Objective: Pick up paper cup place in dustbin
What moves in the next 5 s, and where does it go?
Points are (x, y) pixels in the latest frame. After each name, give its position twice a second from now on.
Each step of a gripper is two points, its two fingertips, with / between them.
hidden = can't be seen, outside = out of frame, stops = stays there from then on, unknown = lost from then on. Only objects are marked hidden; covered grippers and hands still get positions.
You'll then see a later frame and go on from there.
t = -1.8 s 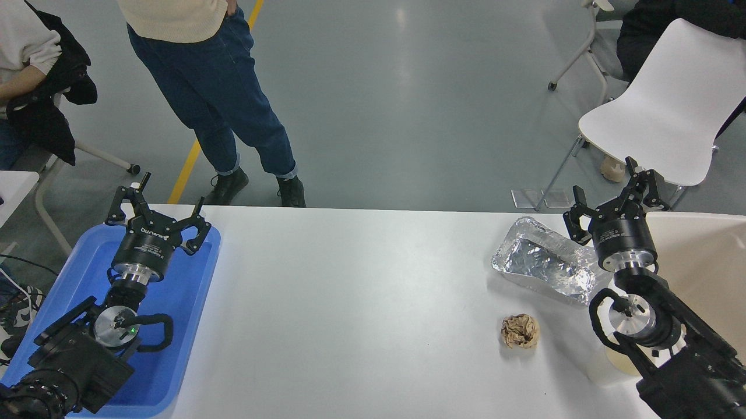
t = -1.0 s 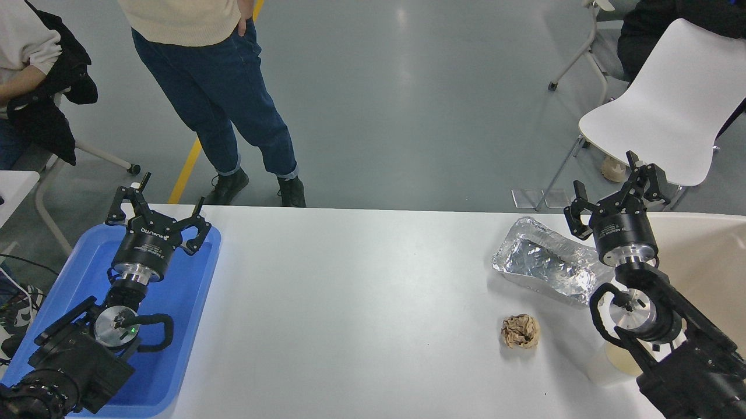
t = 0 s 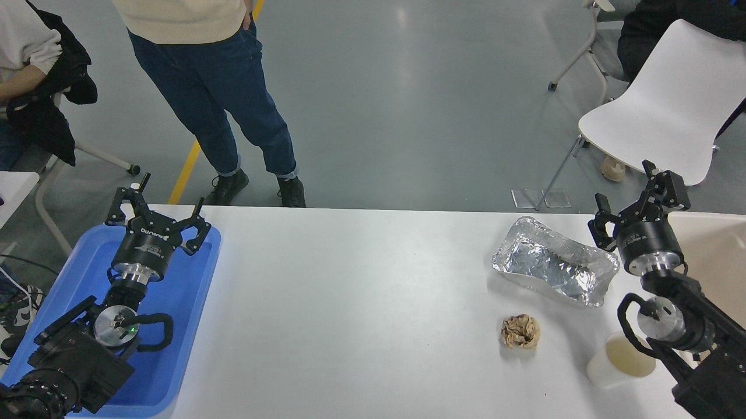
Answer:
robot's right gripper: (640, 165)/(599, 197) (590, 184)/(589, 223) (597, 196)/(623, 229) (615, 182)/(665, 201) (635, 171)/(701, 168) (645, 172)/(713, 166) (650, 239)/(712, 244) (637, 310)/(696, 320) (629, 360)/(686, 374) (620, 343)/(672, 356) (627, 350)/(676, 362)

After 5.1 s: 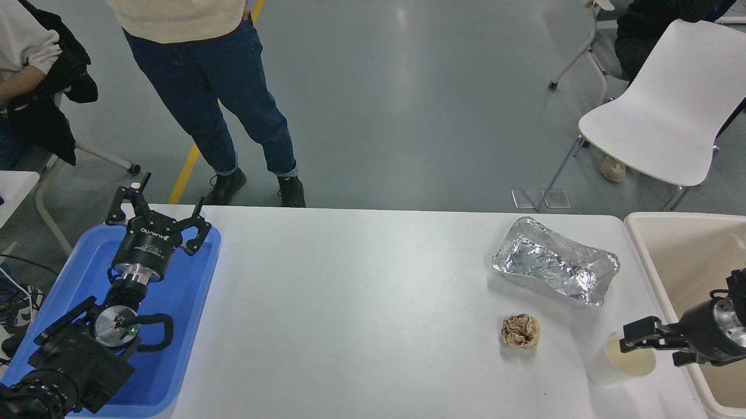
white paper cup: (621, 360) (621, 359) (620, 353) (630, 338) (653, 287) (682, 224) (706, 205) (745, 218) (745, 263) hidden hidden
robot's right gripper: (631, 354)/(665, 362) (642, 366)/(642, 366) (638, 362)/(638, 362) (654, 353)/(654, 353) (682, 288)/(682, 288) (714, 231)/(714, 231) outside outside outside outside outside

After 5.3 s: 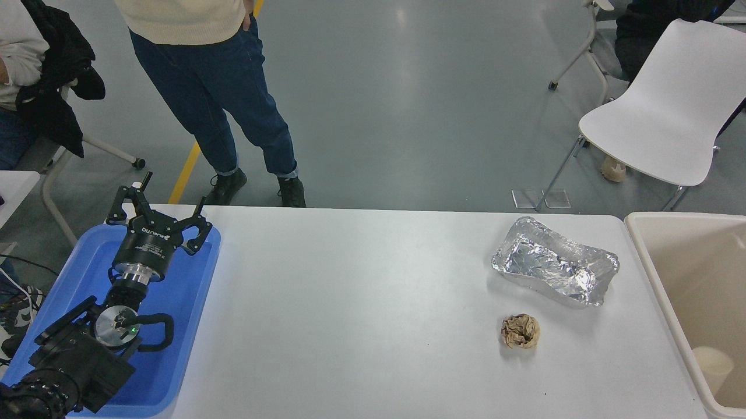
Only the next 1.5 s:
robot's right gripper: outside outside (703, 277)/outside (636, 281)/(693, 292)

